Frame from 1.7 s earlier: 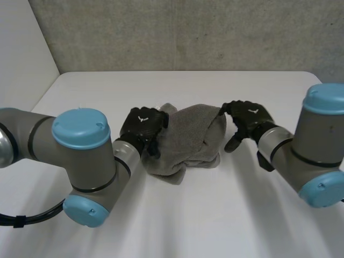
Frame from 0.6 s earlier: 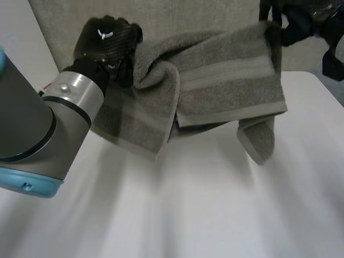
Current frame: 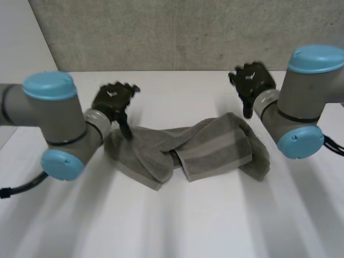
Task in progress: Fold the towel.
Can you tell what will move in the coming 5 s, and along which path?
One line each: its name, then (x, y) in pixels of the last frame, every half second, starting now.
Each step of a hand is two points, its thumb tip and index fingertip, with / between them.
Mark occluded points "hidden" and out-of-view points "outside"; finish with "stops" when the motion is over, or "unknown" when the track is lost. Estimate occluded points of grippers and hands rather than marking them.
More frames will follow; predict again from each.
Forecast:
gray towel: (190, 150) (190, 150) (190, 150) (190, 150) (186, 146) (183, 144) (183, 145) (183, 145) (183, 145) (183, 145) (188, 131)
left robot hand: (130, 138)/(139, 90) (140, 153)/(147, 107) (150, 169)/(154, 125) (156, 172)/(158, 137) (141, 146)/(143, 125) (128, 141)/(131, 124) (126, 146)/(129, 129) (126, 146)/(129, 129) (126, 147)/(129, 129) (125, 148)/(129, 131) (122, 133)/(127, 115)
right robot hand: (248, 117)/(231, 75) (231, 139)/(213, 104) (215, 162)/(195, 132) (205, 175)/(185, 148) (208, 167)/(188, 140) (201, 176)/(184, 142) (199, 173)/(185, 145) (194, 171)/(180, 142) (182, 181)/(168, 141) (191, 167)/(181, 148) (228, 110)/(217, 89)

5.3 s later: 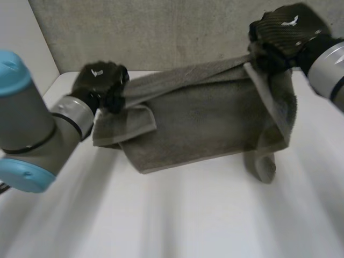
gray towel: (199, 116) (178, 113) (166, 117) (167, 135) stops
left robot hand: (117, 110)/(124, 91) (111, 91)/(120, 74) (99, 120)/(108, 102) (95, 149)/(112, 124) (96, 169)/(114, 138) (98, 187)/(116, 150) (102, 193)/(119, 156) (110, 184)/(124, 152) (109, 173)/(119, 154) (98, 158)/(106, 143) (90, 157)/(98, 140)
right robot hand: (264, 68)/(253, 48) (242, 71)/(228, 52) (231, 126)/(213, 106) (236, 168)/(214, 146) (241, 173)/(220, 151) (245, 171)/(227, 148) (247, 170)/(231, 148) (247, 173)/(230, 151) (248, 174)/(231, 152) (250, 170)/(234, 147) (255, 171)/(240, 148)

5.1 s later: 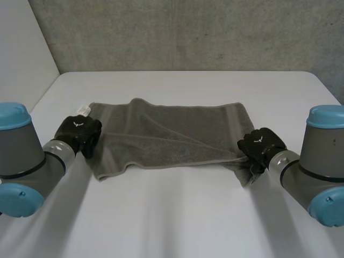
gray towel: (167, 138) (167, 138) (168, 135) (169, 132) (171, 129) (178, 148) (178, 140) stops
left robot hand: (88, 157)/(97, 140) (104, 182)/(118, 155) (88, 166)/(101, 141) (73, 150)/(84, 128) (57, 135)/(67, 114) (67, 142)/(77, 125) (88, 125)/(94, 111) (87, 125)/(95, 106) (87, 130)/(99, 90) (90, 139)/(104, 95) (95, 149)/(109, 105)
right robot hand: (256, 171)/(241, 149) (254, 173)/(238, 150) (265, 165)/(247, 142) (276, 157)/(256, 133) (288, 149)/(264, 124) (278, 156)/(253, 140) (252, 127)/(234, 108) (266, 132)/(239, 96) (264, 174)/(242, 140) (273, 176)/(256, 141) (285, 169)/(274, 131)

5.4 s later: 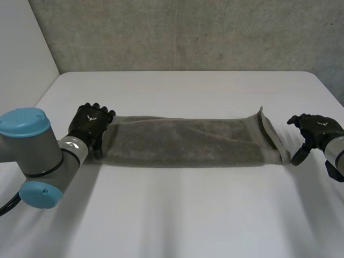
gray towel: (178, 142) (185, 142) (200, 141) (212, 141) (194, 146) (188, 148) stops
left robot hand: (99, 157)/(114, 113) (102, 146)/(111, 98) (100, 135)/(105, 82) (95, 123)/(99, 69) (97, 127)/(103, 73) (100, 130)/(106, 77) (117, 134)/(126, 79) (143, 143)/(155, 89) (170, 157)/(181, 111) (143, 147)/(144, 102) (131, 144)/(132, 96)
right robot hand: (295, 163)/(288, 123) (291, 155)/(289, 131) (310, 141)/(307, 126) (282, 95)/(276, 77) (181, 138)/(168, 117) (151, 160)/(134, 134) (177, 154)/(160, 116) (216, 153)/(199, 111) (236, 178)/(222, 149) (241, 175)/(227, 153) (244, 172)/(230, 149)

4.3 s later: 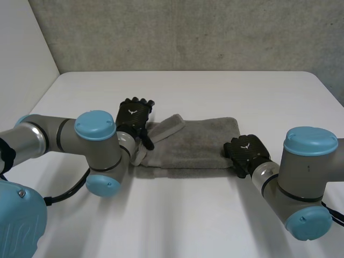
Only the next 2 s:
gray towel: (186, 148) (184, 147) (187, 149) (177, 150) (173, 152)
left robot hand: (151, 148)/(153, 103) (131, 146)/(131, 100) (132, 141)/(135, 91) (107, 115)/(101, 59) (113, 112)/(112, 53)
right robot hand: (241, 176)/(226, 154) (242, 173)/(229, 151) (247, 169)/(232, 147) (167, 170)/(156, 155) (173, 164)/(149, 132)

